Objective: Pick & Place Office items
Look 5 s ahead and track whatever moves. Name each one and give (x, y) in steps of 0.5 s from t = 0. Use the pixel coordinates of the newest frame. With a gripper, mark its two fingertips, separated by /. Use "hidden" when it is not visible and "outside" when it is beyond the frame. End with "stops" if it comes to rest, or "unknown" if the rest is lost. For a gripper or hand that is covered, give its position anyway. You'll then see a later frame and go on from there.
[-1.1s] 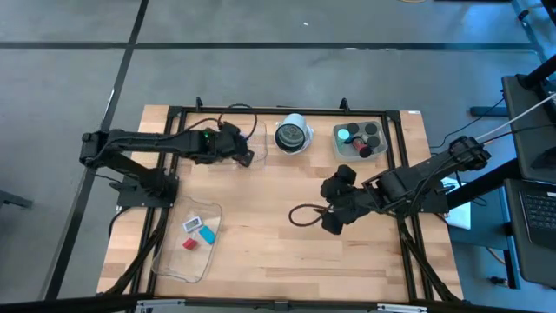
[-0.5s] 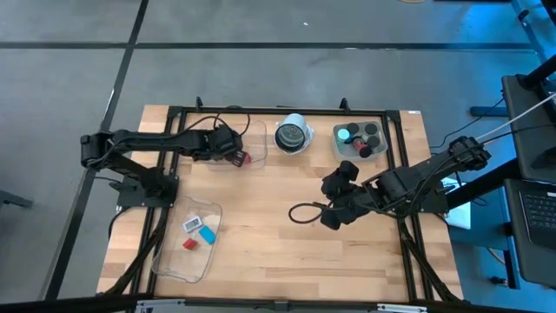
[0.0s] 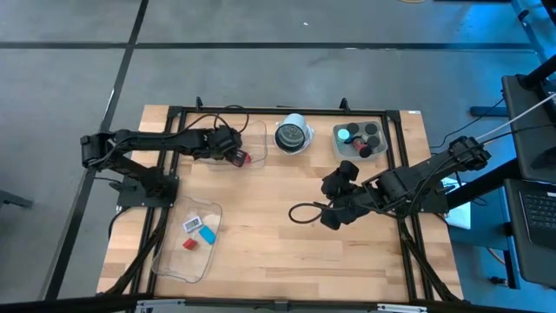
robot's left gripper: (228, 149)/(234, 151) (228, 154)/(233, 157) (227, 153)/(234, 157) (228, 154)/(236, 160) (218, 132)/(226, 138) (185, 128)/(192, 133) (191, 139)/(195, 142) (213, 149)/(214, 152) (221, 156)/(222, 160) stops
robot's right gripper: (314, 202)/(323, 180) (314, 202)/(323, 180) (314, 202)/(323, 180) (317, 209)/(322, 187) (329, 206)/(330, 183) (344, 190)/(350, 168) (344, 192)/(349, 173) (343, 193)/(348, 176) (341, 194)/(345, 178) (340, 191)/(344, 175) (341, 180)/(349, 168)

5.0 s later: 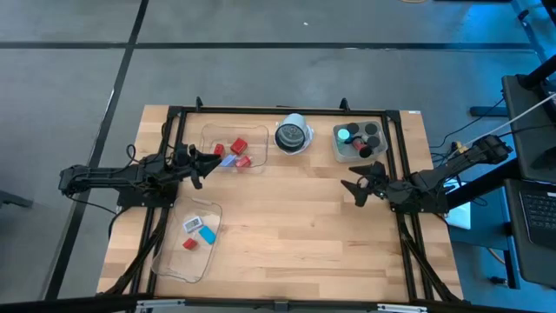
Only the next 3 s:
robot's left gripper: (221, 157)/(222, 161) (221, 157)/(222, 161) (220, 156)/(221, 160) (213, 141)/(214, 144) (201, 125)/(204, 127) (186, 113)/(190, 114) (185, 113)/(189, 114)
robot's right gripper: (341, 180)/(349, 168) (344, 174)/(354, 162) (341, 191)/(345, 176) (348, 173)/(351, 161) (356, 148)/(362, 141) (366, 131)/(374, 128) (366, 131)/(374, 128)

